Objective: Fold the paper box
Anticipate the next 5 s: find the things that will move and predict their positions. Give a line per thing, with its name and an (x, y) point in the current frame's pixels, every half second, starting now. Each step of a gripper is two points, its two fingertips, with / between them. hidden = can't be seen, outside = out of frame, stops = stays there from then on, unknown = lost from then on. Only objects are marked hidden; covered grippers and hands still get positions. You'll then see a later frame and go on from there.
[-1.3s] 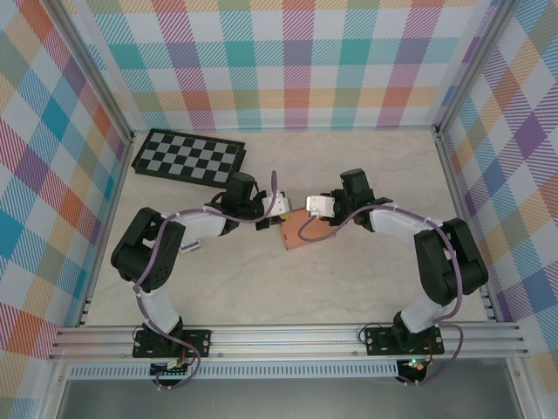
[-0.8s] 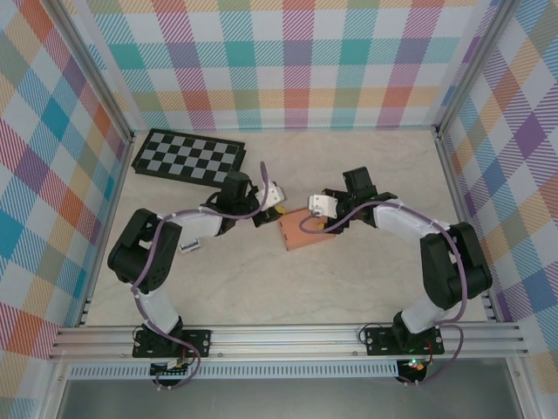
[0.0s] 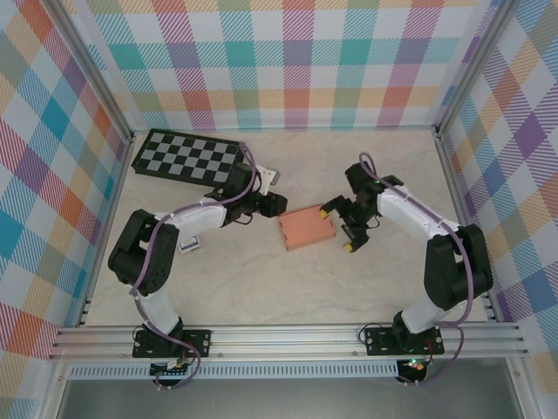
salmon paper box: (307, 228) (307, 228) (308, 228) (306, 224) (290, 216) (279, 208) (278, 206) (278, 206) (277, 205) (276, 204) (285, 197)
robot's left gripper: (276, 200)/(285, 203) (288, 204)/(296, 203) (291, 209)/(299, 207) (292, 209)/(300, 205) (285, 200)/(293, 196) (268, 196)/(276, 192) (243, 217)/(253, 213) (252, 226)/(262, 217) (256, 225)/(266, 215) (253, 219)/(264, 212) (284, 208)/(293, 201)
robot's right gripper: (326, 217)/(345, 243) (315, 213)/(324, 243) (313, 211)/(320, 240) (310, 209)/(318, 237) (299, 198)/(308, 225) (288, 186)/(297, 212) (295, 154)/(318, 164) (288, 181)/(306, 192) (278, 185)/(293, 197) (282, 185)/(296, 198) (275, 177)/(287, 193)

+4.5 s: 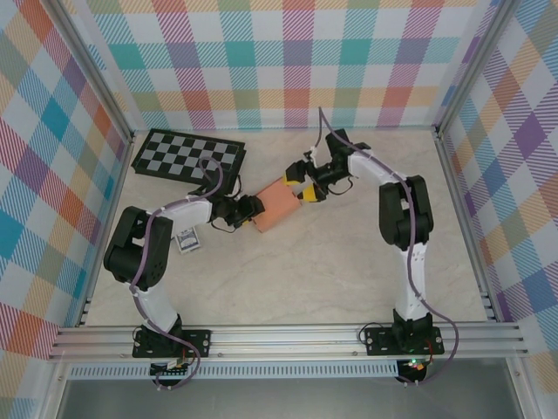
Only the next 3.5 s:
salmon paper box: (276, 204) (286, 196) (296, 189) (294, 196) (288, 212) (282, 223) stops
robot's left gripper: (253, 219)/(264, 212) (284, 207)/(293, 201) (271, 213)/(280, 207) (230, 202)/(241, 193) (207, 207)/(223, 195) (181, 189)/(212, 189) (184, 208)/(213, 209) (182, 207)/(210, 206)
robot's right gripper: (282, 185)/(296, 198) (275, 177)/(287, 193) (292, 143)/(313, 150) (283, 170)/(306, 174) (273, 191)/(296, 191) (333, 179)/(366, 169) (371, 216)/(402, 218) (370, 204)/(399, 204)

